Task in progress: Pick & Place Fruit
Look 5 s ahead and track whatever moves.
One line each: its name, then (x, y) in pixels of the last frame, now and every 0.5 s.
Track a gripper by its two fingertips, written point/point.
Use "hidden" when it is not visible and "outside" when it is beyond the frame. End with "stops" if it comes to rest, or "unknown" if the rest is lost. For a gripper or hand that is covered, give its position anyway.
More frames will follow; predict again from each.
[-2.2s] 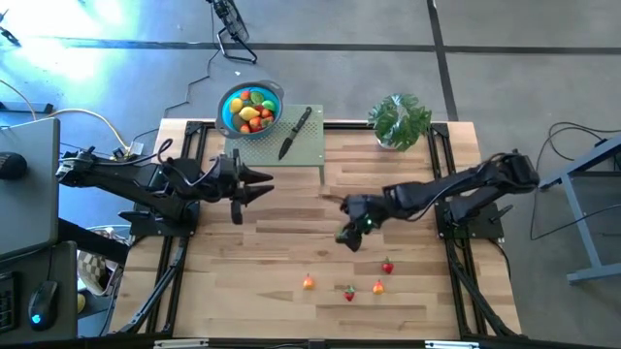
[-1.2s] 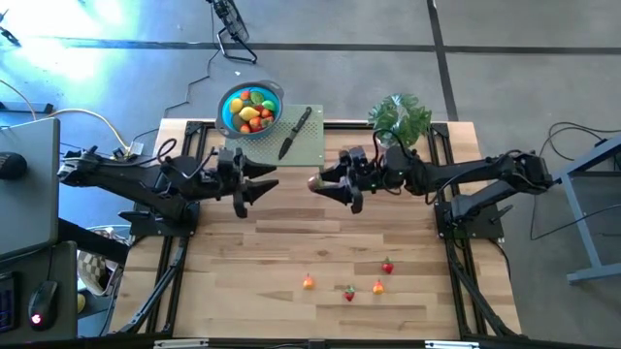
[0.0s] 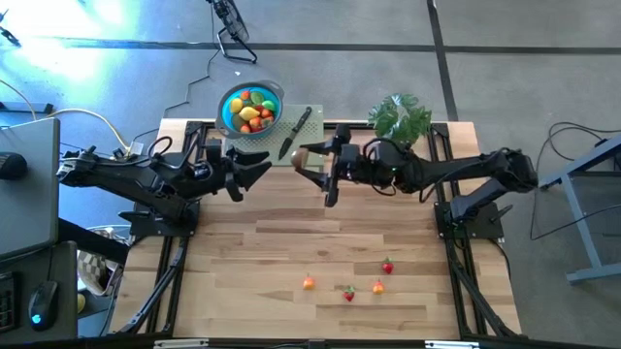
kiwi half: (299, 158) (297, 167) (296, 173) stops
robot's left gripper: (270, 154)/(272, 164) (278, 159)/(279, 168) (290, 164)/(290, 174) (296, 169)/(296, 180) (303, 166)/(301, 176) (304, 170)/(301, 182) stops
robot's right gripper: (298, 169)/(301, 150) (296, 179)/(298, 159) stops

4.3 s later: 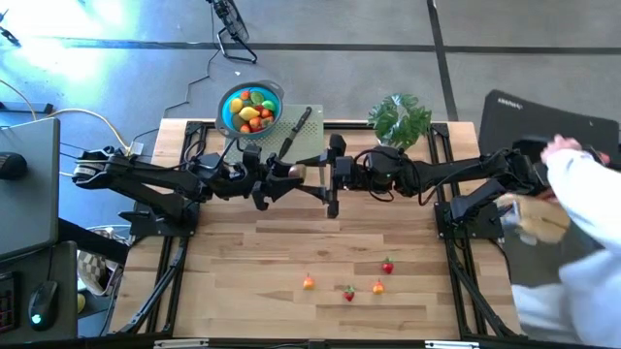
kiwi half: (297, 174) (297, 174) (297, 174) (297, 173) (297, 172) (296, 172) (295, 171) (284, 160) (266, 143) (252, 128) (241, 117)
robot's left gripper: (306, 171)/(303, 182) (306, 170)/(303, 181) (306, 170)/(303, 181) (306, 170)/(303, 181) (306, 170)/(303, 180) (305, 169)/(302, 179) (306, 169)/(303, 180) (295, 158)/(292, 170) (273, 138)/(278, 149) (257, 122)/(268, 127) (238, 112)/(251, 113)
robot's right gripper: (296, 182)/(297, 162) (296, 182)/(298, 163) (296, 182)/(298, 163) (296, 182)/(298, 163) (296, 183)/(298, 162) (295, 184)/(298, 158) (295, 186)/(299, 156) (308, 176)/(315, 147) (317, 172)/(325, 143) (320, 166)/(328, 138) (322, 150)/(331, 123)

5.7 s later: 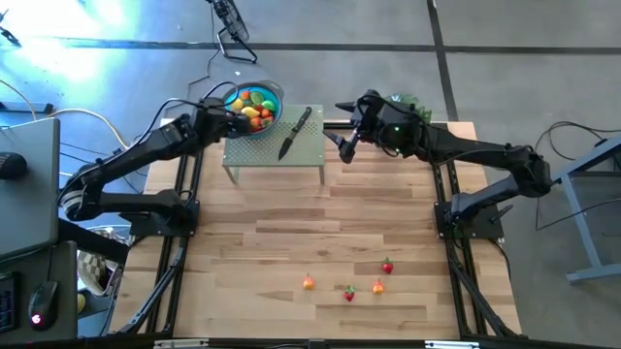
robot's left gripper: (231, 115)/(244, 116) (232, 116)/(248, 117) (231, 105)/(246, 105) (235, 102)/(248, 104) (254, 121)/(264, 126) (260, 131)/(266, 136) (266, 136)/(271, 141) (273, 148)/(278, 154) (277, 181)/(280, 190) (282, 208)/(285, 217) (291, 224)/(295, 232)
robot's right gripper: (324, 130)/(336, 106) (324, 130)/(336, 107) (324, 131)/(336, 107) (324, 132)/(335, 108) (323, 133)/(334, 109) (321, 126)/(333, 102) (318, 149)/(325, 124) (316, 165)/(322, 140) (321, 182)/(326, 157) (326, 195)/(329, 178) (360, 188)/(360, 187)

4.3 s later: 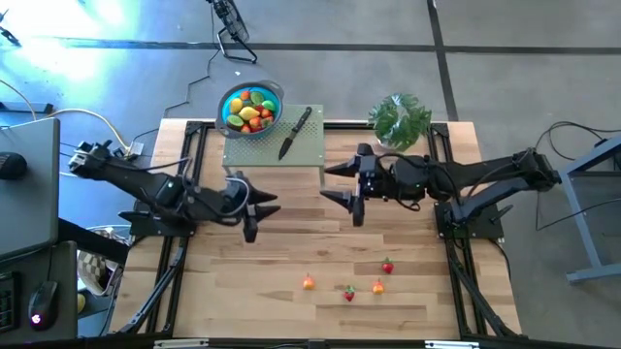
robot's left gripper: (278, 198)/(280, 207) (288, 220)/(291, 229) (303, 235)/(305, 238) (311, 252)/(311, 252) (308, 272)/(308, 272) (305, 283)/(305, 283) (303, 275)/(312, 281) (299, 274)/(316, 285) stops
robot's right gripper: (322, 191)/(326, 171) (348, 192)/(349, 182) (375, 194)/(375, 193) (388, 197)/(388, 197) stops

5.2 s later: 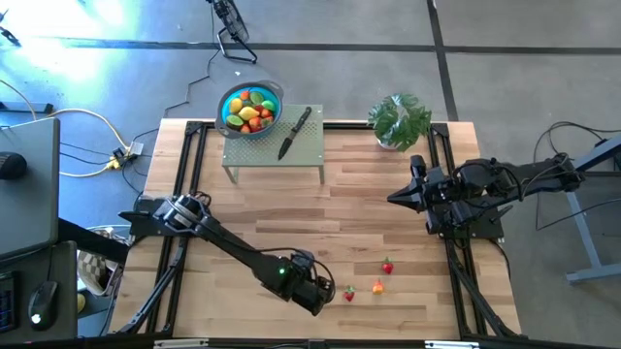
robot's left gripper: (302, 279)/(320, 285) (302, 284)/(320, 289) (301, 282)/(320, 286) (300, 282)/(318, 285) (295, 282)/(313, 285) (295, 282)/(308, 284) stops

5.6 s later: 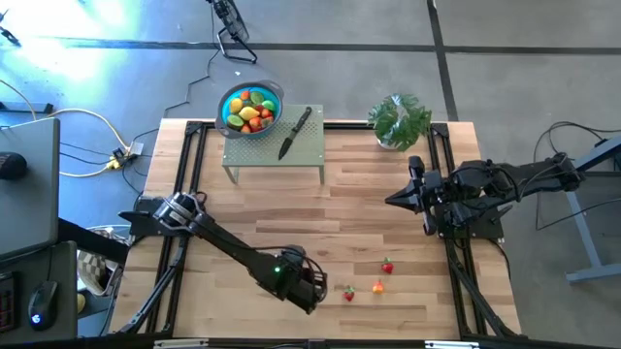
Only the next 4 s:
robot's left gripper: (299, 274)/(308, 277) (293, 253)/(302, 256) (275, 218)/(285, 220) (250, 150)/(260, 152) (236, 102)/(246, 103) (239, 92)/(248, 93) (248, 98)/(256, 99) (248, 97)/(257, 99) (246, 92)/(261, 95)
robot's right gripper: (385, 201)/(385, 201) (385, 202)/(385, 202) (385, 204)/(385, 203) (383, 188)/(383, 188) (384, 162)/(384, 162) (386, 151)/(386, 151) stops

